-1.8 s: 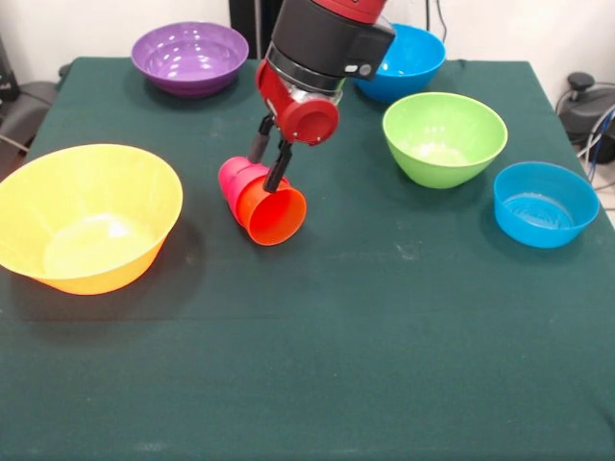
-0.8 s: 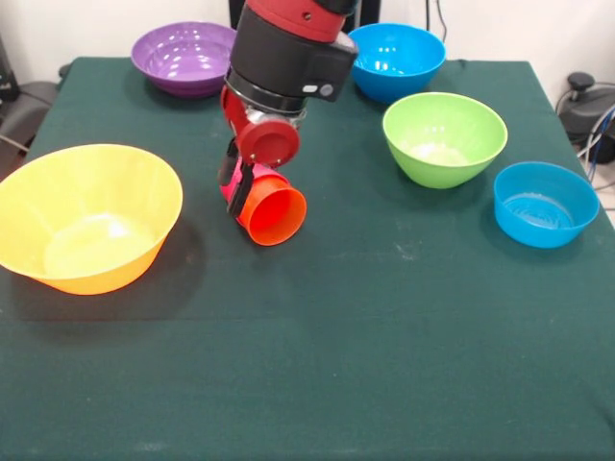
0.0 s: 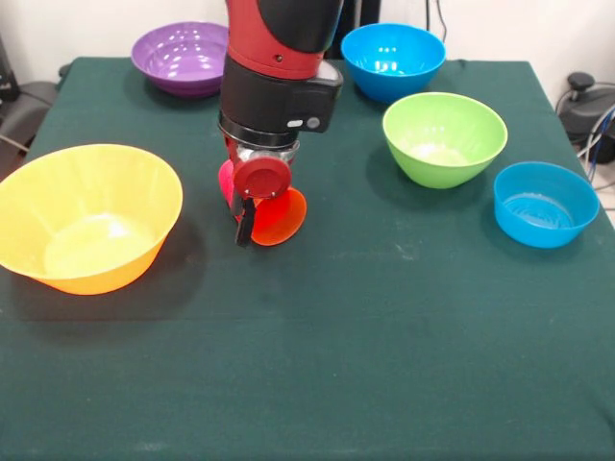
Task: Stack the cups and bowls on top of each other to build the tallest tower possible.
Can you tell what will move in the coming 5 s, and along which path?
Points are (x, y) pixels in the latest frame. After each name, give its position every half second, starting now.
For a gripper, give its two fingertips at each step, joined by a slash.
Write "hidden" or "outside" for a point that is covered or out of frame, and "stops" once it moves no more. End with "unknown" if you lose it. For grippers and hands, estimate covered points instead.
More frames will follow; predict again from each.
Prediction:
gripper: (238, 239)/(234, 216) (255, 246)/(250, 224) (261, 242)/(254, 220) (266, 238)/(259, 216) (293, 224)/(284, 200) (301, 214)/(290, 190) (305, 212)/(292, 187) (314, 214)/(298, 187) (308, 206)/(293, 179) (287, 198)/(273, 169) (270, 203)/(255, 174)

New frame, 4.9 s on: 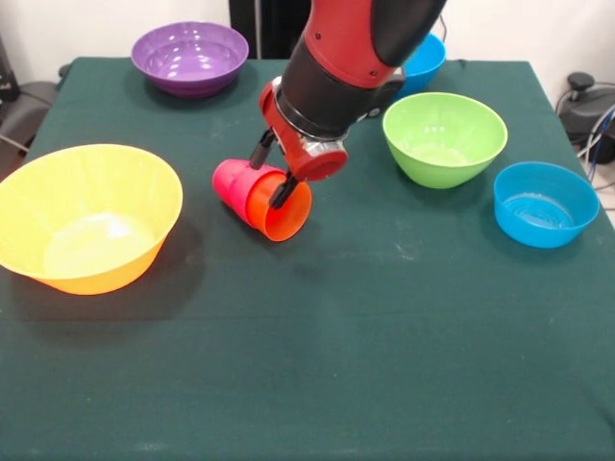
pink cup: (246, 191) (245, 191) (244, 191) (243, 191) (242, 196) (243, 205) (246, 207) (243, 203) (238, 199) (235, 196) (234, 195)
orange cup: (274, 204) (274, 204) (274, 203) (274, 202) (275, 198) (277, 193) (277, 190) (272, 186) (268, 182) (264, 177) (262, 176)
gripper: (270, 203)/(256, 173) (271, 215)/(256, 186) (272, 216)/(256, 187) (273, 218)/(258, 188) (277, 221)/(262, 191) (293, 227)/(277, 198) (305, 232)/(289, 204) (305, 213)/(291, 187) (307, 166)/(295, 142) (342, 163)/(331, 141) (374, 168)/(367, 147)

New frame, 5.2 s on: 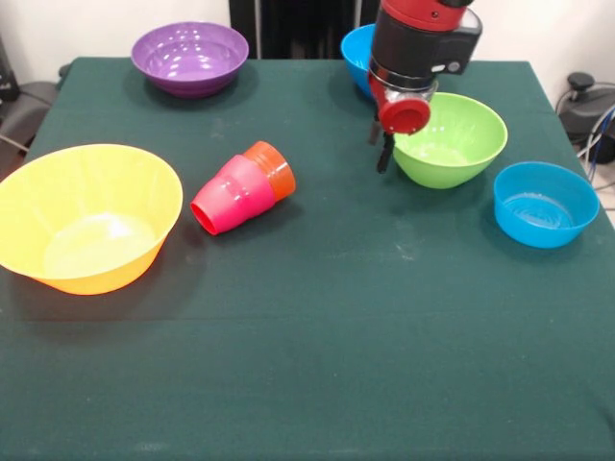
green bowl: (445, 139) (456, 136) (457, 137) (457, 137) (457, 137) (457, 137) (457, 137) (448, 132) (408, 104) (396, 80) (387, 41)
rounded blue bowl: (393, 62) (393, 62) (393, 62) (393, 62) (393, 62) (393, 62) (393, 62) (392, 61) (386, 54) (374, 59) hidden
gripper: (378, 167)/(372, 146) (395, 156)/(392, 136) (403, 147)/(401, 127) (394, 141)/(393, 121) (384, 145)/(383, 126) (389, 151)/(390, 134) (414, 137)/(418, 122) (405, 118)/(410, 105) (390, 80)/(392, 69) (395, 45)/(397, 36) outside

